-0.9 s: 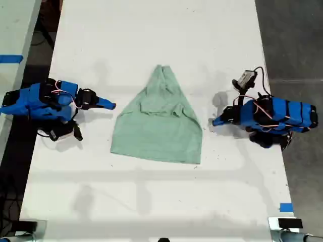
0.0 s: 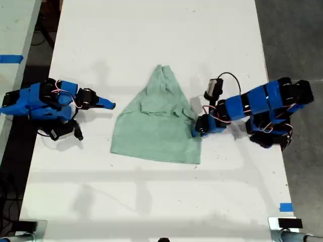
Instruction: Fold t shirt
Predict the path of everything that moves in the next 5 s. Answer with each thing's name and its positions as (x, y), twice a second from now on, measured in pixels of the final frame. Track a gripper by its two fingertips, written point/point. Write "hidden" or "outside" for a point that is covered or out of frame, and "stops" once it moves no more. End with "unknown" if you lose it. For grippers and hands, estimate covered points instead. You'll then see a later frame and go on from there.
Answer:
robot's right gripper: (199, 132)/(204, 133) (202, 130)/(203, 130) (166, 129)/(167, 129) (171, 124)/(175, 125) (206, 130)/(207, 130) (212, 128)/(212, 128) stops

